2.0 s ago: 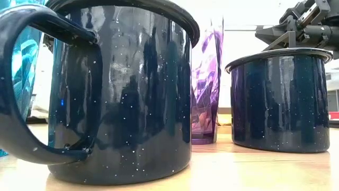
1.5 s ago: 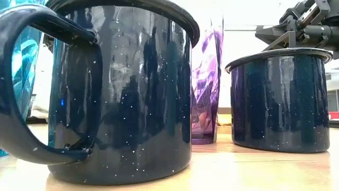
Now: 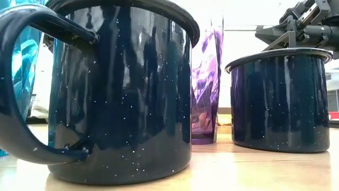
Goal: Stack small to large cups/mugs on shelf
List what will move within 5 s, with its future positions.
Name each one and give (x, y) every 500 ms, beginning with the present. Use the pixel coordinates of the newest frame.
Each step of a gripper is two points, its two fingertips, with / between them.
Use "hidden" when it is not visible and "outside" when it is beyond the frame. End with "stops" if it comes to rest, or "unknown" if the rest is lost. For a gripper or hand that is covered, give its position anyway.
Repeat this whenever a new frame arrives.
robot's left gripper: (104, 32)/(103, 30) (104, 33)/(103, 30) (104, 33)/(103, 30) (104, 33)/(103, 30) (104, 33)/(103, 30) (104, 32)/(103, 30) (104, 32)/(103, 30) (102, 10)/(101, 8) outside outside outside
robot's right gripper: (257, 34)/(256, 35) (257, 34)/(256, 35) (257, 34)/(256, 35) (257, 36)/(256, 37) (255, 33)/(255, 34) outside outside outside outside outside outside

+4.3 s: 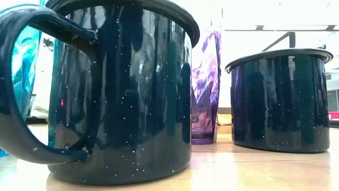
robot's right gripper: outside outside outside outside outside outside outside outside/(251, 14) (254, 44)/(248, 51) (270, 65)/(262, 72) (262, 71)/(256, 79)

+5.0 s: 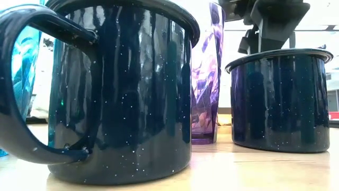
dark blue speckled enamel mug: (280, 100) (280, 100) (279, 100) (278, 99) (274, 93) (259, 67) (239, 43) (212, 22) (185, 1) hidden hidden
purple translucent tumbler: (199, 73) (199, 73) (196, 73) (192, 73) (189, 73) stops
robot's right gripper: (262, 71)/(256, 79) (264, 87)/(259, 93) (255, 85)/(253, 89) (255, 86)/(255, 86) (257, 73)/(257, 73) (250, 50)/(249, 51) (232, 36)/(231, 36) (196, 5)/(196, 6) (172, 13)/(172, 14) outside (171, 14)/(171, 15)

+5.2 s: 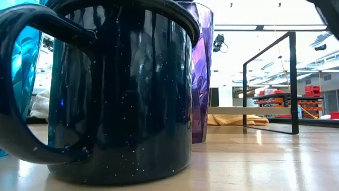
robot's right gripper: (168, 18)/(168, 18) (167, 33)/(167, 34) (159, 48)/(159, 49) (152, 52)/(152, 53) (152, 65)/(152, 65) (153, 70)/(154, 70) (150, 72)/(150, 73) (147, 70)/(148, 71) (146, 68)/(148, 72) (145, 68)/(148, 72) (151, 45)/(153, 49)

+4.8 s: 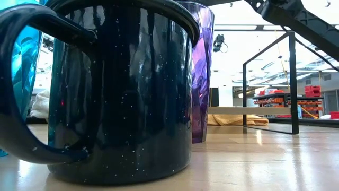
robot's right gripper: (145, 59)/(147, 63) (163, 9)/(165, 14) outside outside outside/(244, 5) outside/(247, 3) outside/(250, 6) outside outside outside outside

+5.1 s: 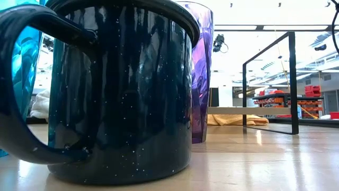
robot's right gripper: outside outside outside outside outside outside outside outside outside (317, 21)/(317, 21) (267, 3)/(267, 4)

